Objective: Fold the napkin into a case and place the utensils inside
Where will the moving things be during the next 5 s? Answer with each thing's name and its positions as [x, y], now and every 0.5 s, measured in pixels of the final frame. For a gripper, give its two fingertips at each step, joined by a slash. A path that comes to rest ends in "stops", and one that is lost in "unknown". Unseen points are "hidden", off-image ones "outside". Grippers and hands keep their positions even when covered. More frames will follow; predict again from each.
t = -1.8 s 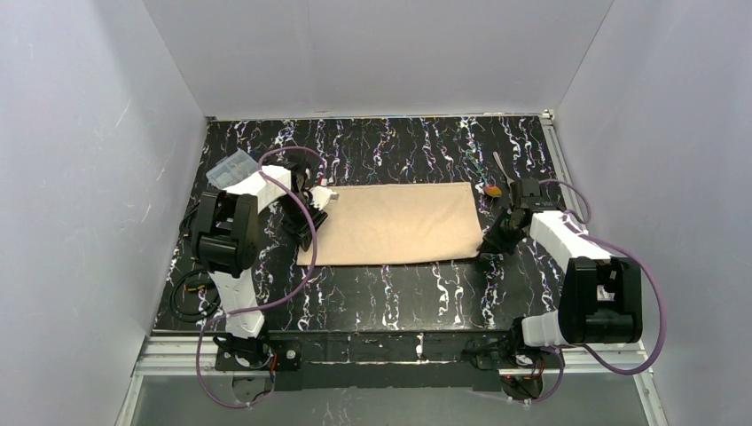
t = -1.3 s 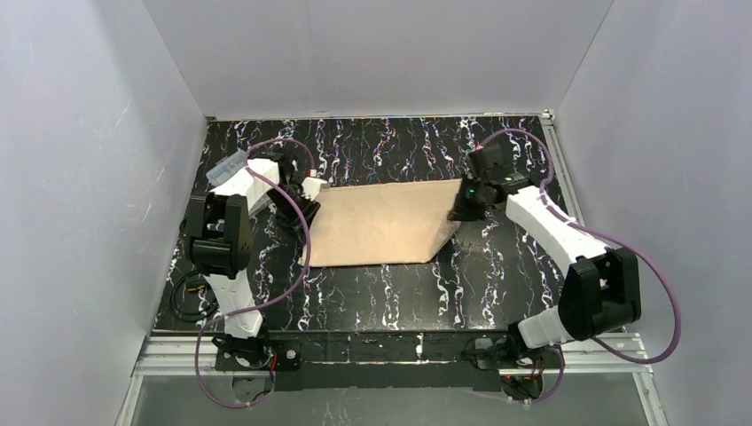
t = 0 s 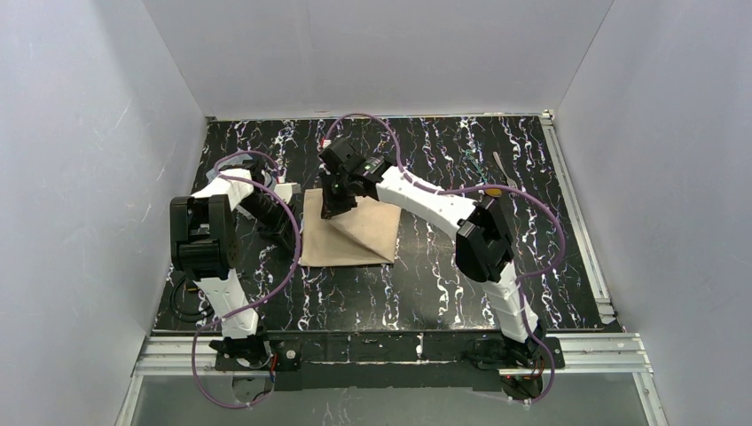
left gripper: [295, 249]/[288, 245] [295, 249]/[288, 245] [296, 251]/[289, 246] [290, 223]/[283, 220] [305, 244]/[297, 240] [306, 252]/[299, 249] [303, 256]/[296, 252] [300, 251]/[293, 248] [303, 248]/[295, 243] [312, 219]/[303, 216] [317, 204]/[308, 202]
right gripper: [323, 217]/[328, 218] [309, 245]/[314, 246] [307, 248]/[322, 253] [371, 175]/[384, 183] [373, 206]/[388, 210] [376, 217]/[391, 219] [374, 209]/[387, 213] [371, 195]/[381, 201] [368, 196]/[377, 203] [371, 201]/[380, 209] [369, 214]/[379, 221]

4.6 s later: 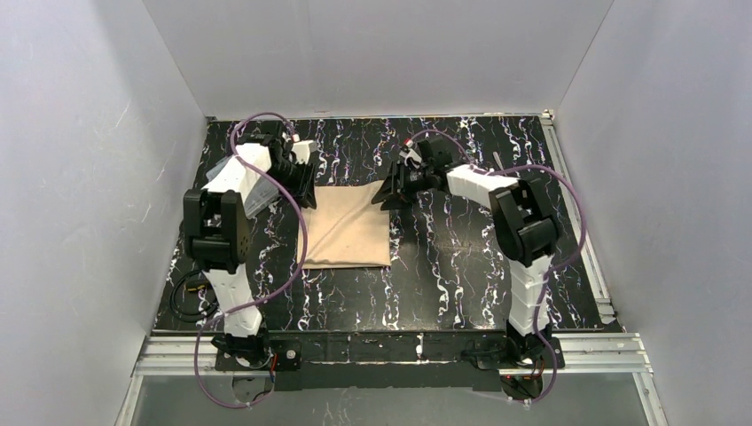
left gripper: [315, 208]/[305, 206] [318, 203]/[309, 201] [321, 197]/[313, 196] [323, 194]/[315, 193] [319, 193]/[315, 192] [315, 183]/[310, 183] [327, 187]/[322, 186] [344, 204]/[339, 203] [358, 212]/[353, 211] [357, 215]/[353, 214] [362, 222]/[357, 221]
right gripper: [372, 202]/[382, 209] [368, 219]/[377, 225] [364, 235]/[373, 241] [362, 245]/[370, 251] [362, 247]/[370, 252] [363, 248]/[370, 253] [370, 222]/[377, 227] [393, 181]/[398, 192] [384, 188]/[389, 192] [381, 188]/[385, 191] [386, 192]/[391, 195]

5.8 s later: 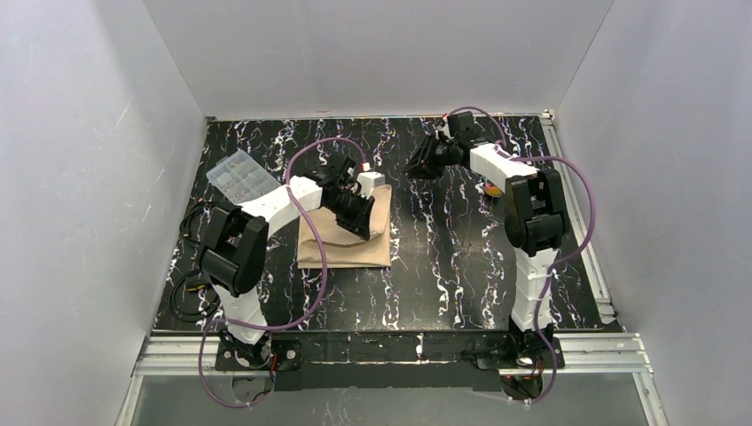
left gripper: [368, 239]/[363, 237] [371, 247]/[364, 244] [357, 239]/[346, 232] [314, 247]/[305, 242] [310, 257]/[302, 252] [307, 257]/[300, 252] [306, 257]/[300, 252] [307, 257]/[301, 252] stops
right gripper: [405, 171]/[411, 178] [387, 183]/[393, 188] [384, 181]/[391, 187] [392, 203]/[401, 208] [373, 248]/[384, 253] [373, 252]/[383, 256] [372, 255]/[382, 260] [374, 255]/[381, 259] [382, 255]/[388, 258] [388, 254]/[393, 256] [391, 251]/[394, 254]

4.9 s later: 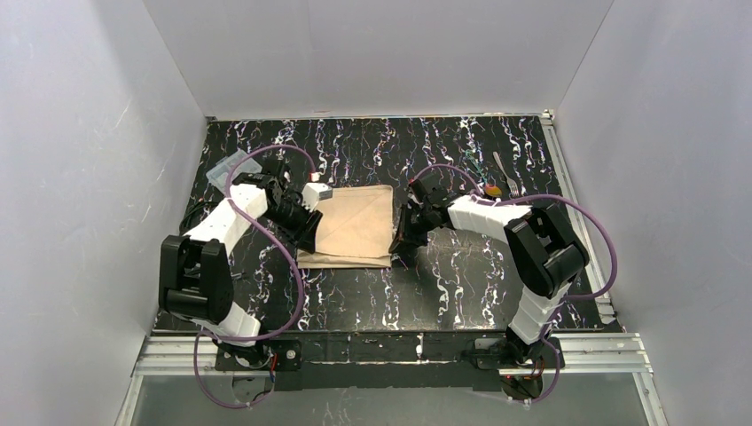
left gripper: [313, 252]/[305, 248] [307, 260]/[301, 256] [305, 261]/[300, 257] [305, 261]/[299, 256] [303, 251]/[296, 247] [303, 239]/[295, 234] [305, 237]/[297, 233] [308, 219]/[298, 216] [309, 254]/[296, 254] [305, 265]/[293, 263] [308, 271]/[297, 268]
right gripper: [390, 251]/[394, 253] [392, 256]/[398, 258] [389, 216]/[395, 219] [385, 190]/[392, 192] [383, 194]/[389, 196] [367, 181]/[374, 184] [335, 178]/[345, 183] [358, 209]/[374, 211] [385, 228]/[398, 233] [391, 224]/[410, 243] [381, 258]/[399, 271]

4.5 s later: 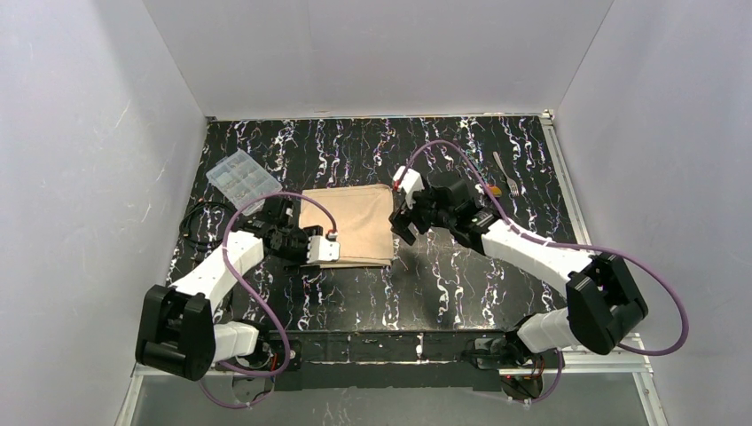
right gripper: [391, 224]/[411, 244] [381, 261]/[398, 273] [380, 263]/[393, 273] [379, 264]/[387, 274] stops

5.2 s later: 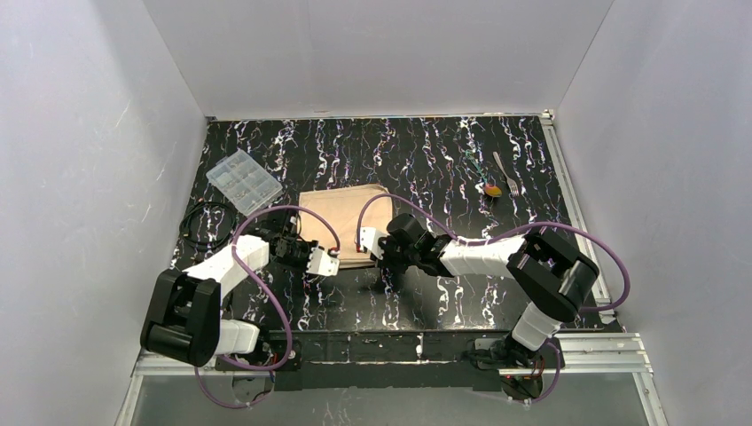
beige cloth napkin: [344, 228] [355, 232] [342, 285] [347, 297] [356, 281] [358, 252] [354, 234] [361, 271] [362, 260] [363, 249] [363, 249]
left gripper: [308, 269]/[303, 267] [309, 261]/[305, 259] [290, 273]/[286, 270] [297, 272]/[293, 269] [321, 241]/[316, 239] [332, 210]/[329, 207] [319, 205]/[314, 203] [322, 234]/[317, 232] [329, 217]/[325, 215] [337, 201]/[326, 193] [337, 181]/[324, 171]
right gripper: [378, 265]/[383, 272] [381, 266]/[384, 271] [386, 290]/[390, 294] [389, 275]/[394, 279] [396, 243]/[400, 246] [399, 220]/[404, 221] [389, 216]/[394, 218] [397, 235]/[402, 237] [401, 220]/[406, 222] [402, 200]/[412, 201] [402, 182]/[415, 184]

